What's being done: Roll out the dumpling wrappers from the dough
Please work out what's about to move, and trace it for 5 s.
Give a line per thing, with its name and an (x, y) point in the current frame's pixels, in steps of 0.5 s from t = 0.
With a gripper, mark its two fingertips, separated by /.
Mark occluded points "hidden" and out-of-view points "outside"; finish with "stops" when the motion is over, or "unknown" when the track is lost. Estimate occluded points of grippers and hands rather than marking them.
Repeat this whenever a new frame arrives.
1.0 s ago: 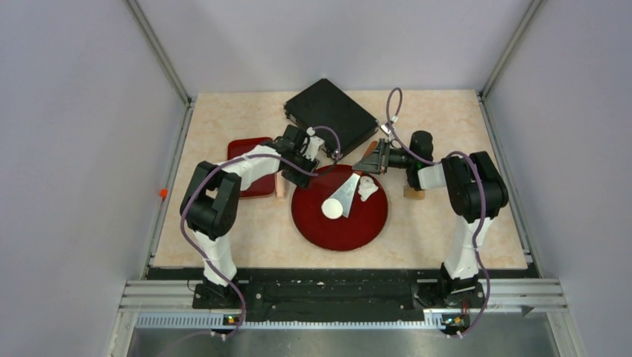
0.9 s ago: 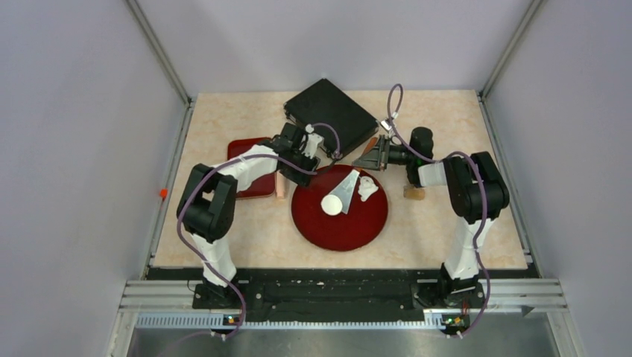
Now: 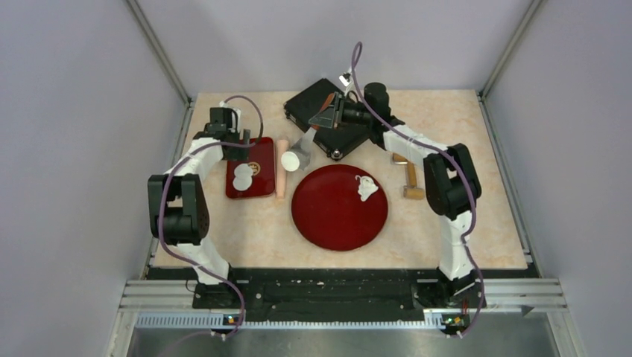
metal spatula with wooden handle: (308, 135) (288, 140) (280, 144) (276, 147) (272, 149) (271, 150) (277, 142) (360, 136) (384, 161) (404, 189) (424, 216)
round white dumpling wrapper: (290, 161) (273, 167) (267, 168) (264, 172) (258, 177) (258, 180) (259, 181) (263, 183) stops
red rectangular tray: (251, 168) (251, 168) (248, 169) (255, 176) (259, 180) (261, 182) (261, 182) (265, 184) stops
overlapping pair of white dumpling wrappers: (243, 178) (243, 178) (240, 178) (246, 186) (249, 190) (251, 192) (251, 192) stops
pale rolling pin: (281, 169) (281, 169) (281, 169) (286, 168) (290, 168) (292, 168) (293, 168) (309, 176) stops
metal ring cutter: (300, 157) (300, 157) (300, 157) (302, 156) (306, 156) (309, 156) (309, 156) (326, 168) stops
large round red plate: (339, 207) (339, 207) (339, 207) (339, 207) (339, 207) (339, 207) (339, 207) (360, 216) stops
white dough scrap: (366, 187) (366, 187) (366, 187) (366, 187) (366, 187) (366, 187) (366, 187) (386, 195) stops
robot's left gripper: (217, 155)/(241, 157) (218, 165)/(229, 165) (225, 167)/(225, 167) (233, 176)/(233, 176) (238, 178)/(238, 178) (238, 178)/(238, 178) (238, 178)/(238, 178) (229, 177)/(247, 179) (221, 159)/(248, 161) (213, 159)/(240, 159) (212, 159)/(238, 159)
robot's right gripper: (310, 123)/(310, 123) (288, 130)/(289, 130) (279, 131)/(280, 131) (276, 135)/(278, 135) (266, 140)/(267, 140) (267, 141)/(268, 141) (274, 131)/(275, 130) (353, 121)/(354, 120) (432, 167)/(434, 165) (427, 193)/(432, 186) (420, 214)/(431, 182)

